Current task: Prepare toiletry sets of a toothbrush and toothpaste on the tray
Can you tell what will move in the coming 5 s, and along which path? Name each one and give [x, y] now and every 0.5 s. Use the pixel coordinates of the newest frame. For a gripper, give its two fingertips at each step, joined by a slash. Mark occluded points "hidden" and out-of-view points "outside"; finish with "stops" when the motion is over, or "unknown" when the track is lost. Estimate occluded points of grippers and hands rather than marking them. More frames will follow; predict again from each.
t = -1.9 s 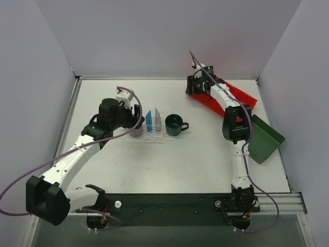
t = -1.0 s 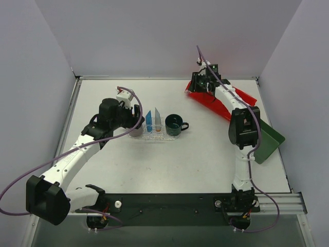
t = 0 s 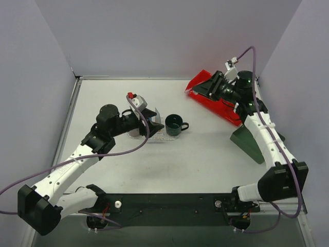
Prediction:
wrapped blue toothbrush: hidden hidden [190, 126] [183, 132] [182, 137] [179, 138] [176, 139] [176, 139] [176, 139] [179, 136] hidden
robot's left gripper: [156, 114]/[164, 125] [179, 115]/[182, 130] [183, 122]/[184, 138] [183, 124]/[185, 136] [187, 141]/[187, 141] [180, 142]/[180, 142] [180, 142]/[180, 143] [180, 142]/[180, 143] [180, 142]/[180, 143] [176, 136]/[181, 148] [124, 103]/[139, 109]
robot's right gripper: [194, 88]/[196, 90] [200, 110]/[202, 111] [188, 122]/[189, 125] [182, 126]/[183, 128] [184, 129]/[187, 132] [182, 136]/[191, 132] [181, 130]/[191, 126] [180, 128]/[188, 126] [178, 128]/[184, 125] [180, 126]/[185, 125] [182, 114]/[187, 111]

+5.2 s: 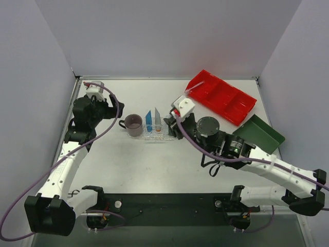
robot's right gripper: [164, 118]/[169, 114] [136, 133]/[138, 128] [133, 125]/[135, 120] [132, 126]/[134, 122] [132, 127]/[134, 123] [132, 127]/[134, 122] [134, 128]/[136, 124] [137, 127]/[139, 123] stops

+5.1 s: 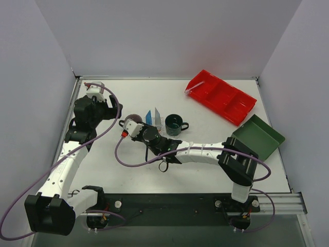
robot's right gripper: [139, 126]/[141, 122] [137, 133]/[144, 122] [135, 133]/[146, 118] [154, 114]/[169, 103] [189, 95]/[201, 94] [186, 97]/[197, 98] [189, 95]/[199, 96] [184, 94]/[194, 94] [183, 94]/[193, 93] [183, 92]/[193, 91] [184, 92]/[191, 91]

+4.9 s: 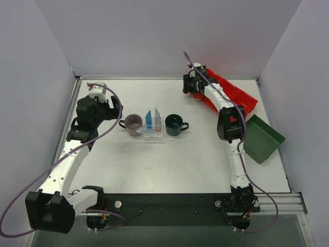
wrapped pink toothbrush: hidden hidden hidden hidden hidden [184, 101] [182, 131] [170, 137] [164, 139] [169, 147] [172, 160]
robot's left gripper: [107, 105]/[122, 106] [107, 105]/[122, 106] [107, 105]/[122, 106] [109, 105]/[124, 106] [115, 103]/[129, 106] [129, 104]/[142, 113] [154, 120]/[161, 136] [161, 126]/[166, 143] [167, 135]/[169, 143] [171, 145]/[171, 145] [175, 160]/[175, 160]
robot's right gripper: [184, 92]/[191, 91] [186, 93]/[189, 93] [190, 92]/[191, 92] [191, 93]/[192, 93] [193, 81]/[194, 81] [181, 100]/[182, 100] [177, 128]/[178, 127] [162, 137]/[163, 137] [161, 136]/[162, 136] [169, 134]/[173, 131] [184, 152]/[191, 140]

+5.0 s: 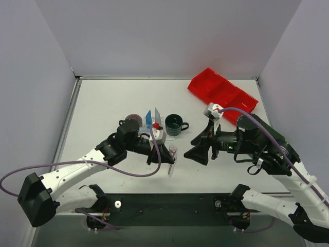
wrapped pink toothbrush: [172, 161] [172, 162] [171, 163] [172, 163] [179, 157] [184, 141] [174, 129] [170, 126] [167, 125] hidden hidden
robot's left gripper: [175, 161]/[175, 161] [175, 164]/[175, 164] [175, 165]/[175, 165] [175, 165]/[175, 165] [174, 151]/[173, 165] [141, 115]/[152, 124] [125, 111]/[139, 116] stops
robot's right gripper: [183, 153]/[189, 142] [174, 160]/[179, 149] [171, 157]/[175, 149] [172, 154]/[173, 151] [179, 148]/[181, 145] [189, 135]/[192, 132] [177, 124]/[180, 122] [167, 120]/[170, 119] [164, 121]/[167, 119] [163, 121]/[166, 119] [161, 121]/[164, 119]

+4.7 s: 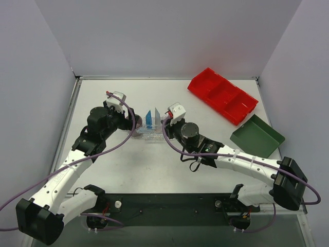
robot's left gripper: [124, 111]/[139, 116] [125, 112]/[139, 116] [126, 112]/[140, 117] [126, 112]/[140, 117] [126, 113]/[140, 118] [127, 113]/[140, 118] [127, 113]/[141, 118] [127, 113]/[141, 118] [127, 113]/[141, 118] [125, 112]/[140, 117] [116, 111]/[132, 113]
robot's right gripper: [162, 121]/[165, 119] [160, 120]/[163, 119] [159, 120]/[162, 118] [158, 121]/[161, 119] [158, 121]/[161, 120] [158, 121]/[161, 120] [158, 122]/[161, 120] [157, 125]/[165, 120] [155, 125]/[169, 117] [154, 122]/[170, 114] [182, 114]/[199, 111]

